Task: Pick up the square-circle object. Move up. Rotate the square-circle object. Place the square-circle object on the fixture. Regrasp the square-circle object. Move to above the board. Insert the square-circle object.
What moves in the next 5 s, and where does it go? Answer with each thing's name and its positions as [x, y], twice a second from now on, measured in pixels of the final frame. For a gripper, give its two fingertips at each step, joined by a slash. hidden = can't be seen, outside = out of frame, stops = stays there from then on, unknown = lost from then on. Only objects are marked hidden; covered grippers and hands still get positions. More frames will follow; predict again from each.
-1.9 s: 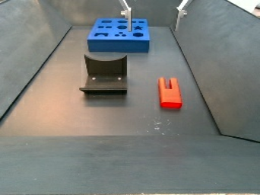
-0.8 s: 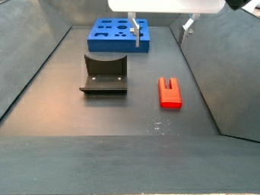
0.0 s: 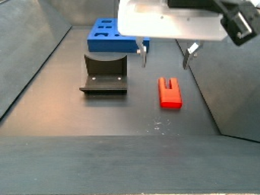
red square-circle object: [170, 93] [170, 93] [170, 93] [170, 93] [170, 93] [172, 93] [171, 91] [170, 89] [171, 76] [172, 67] [172, 62]
gripper: [146, 65]/[181, 67] [149, 75]/[184, 77] [153, 85]/[187, 87] [154, 93]/[187, 96] [156, 100]/[187, 103] [164, 101]/[178, 103] [163, 100]/[177, 101] [163, 97]/[177, 98] [165, 85]/[180, 87] [159, 66]/[174, 68] [160, 63]/[175, 67]

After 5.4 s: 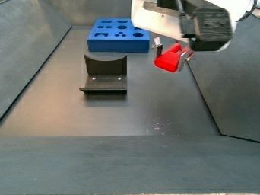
red square-circle object: [173, 58] [177, 60] [182, 62] [182, 64] [182, 67] [181, 68] [177, 69] [174, 70] [171, 81] [168, 94] [166, 101]
gripper: [161, 62]/[174, 68] [163, 62]/[173, 69] [165, 61]/[170, 69] [167, 61]/[167, 69] [170, 62]/[164, 68] [172, 63]/[162, 67] [174, 64]/[160, 66] [175, 65]/[160, 65] [173, 77]/[159, 77] [169, 91]/[156, 91] [176, 90]/[147, 90]

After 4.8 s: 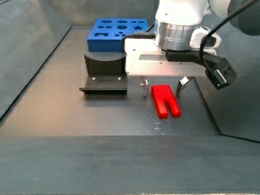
gripper: [176, 94]/[147, 94] [179, 81]/[148, 81] [184, 63]/[150, 62] [182, 61]/[153, 66] [178, 59]/[158, 70] [172, 57]/[163, 72] [167, 56]/[170, 74] [161, 56]/[177, 73] [156, 57]/[182, 72] [153, 59]/[185, 70] [151, 61]/[186, 67]

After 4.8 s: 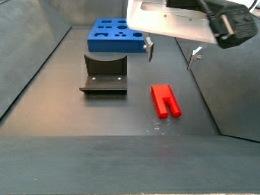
red square-circle object: [166, 101] [166, 101] [166, 101] [166, 101] [165, 100] [169, 85] [171, 70] [178, 45] [171, 28] [152, 24] [137, 22]
gripper: [152, 61]/[186, 68] [151, 63]/[185, 65] [151, 73]/[183, 75] [149, 88]/[179, 90] [156, 92]/[169, 93] [158, 79]/[172, 80] [160, 64]/[175, 65] [164, 41]/[181, 42] [159, 26]/[175, 26] [141, 22]/[156, 21] [128, 20]/[143, 20]

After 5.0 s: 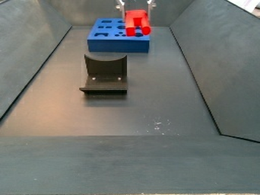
red square-circle object: [137, 22] [122, 25] [107, 27] [104, 27] [107, 55] [106, 69] stops
gripper: [128, 20]/[143, 20] [114, 20]/[129, 20] [99, 19]/[115, 20] [96, 18]/[112, 19] [98, 44]/[112, 43] [98, 61]/[111, 61] [93, 62]/[116, 62] [86, 45]/[117, 46] [82, 24]/[116, 25] [85, 5]/[119, 5] [85, 7]/[119, 5]

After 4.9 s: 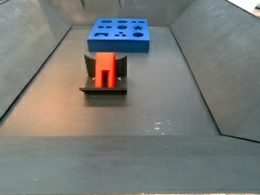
red square-circle object: [105, 70] [105, 70] [105, 70] [105, 70] [105, 70] [105, 70] [105, 70] [105, 70] [117, 57] [128, 45] [145, 27]
gripper: [85, 6]/[119, 5] [85, 8]/[119, 6] [85, 8]/[120, 6] [85, 7]/[121, 5] [85, 6]/[121, 3] [88, 22]/[123, 18] [92, 47]/[123, 44] [93, 65]/[123, 63] [102, 65]/[115, 64] [116, 48]/[130, 47] [136, 24]/[152, 23]

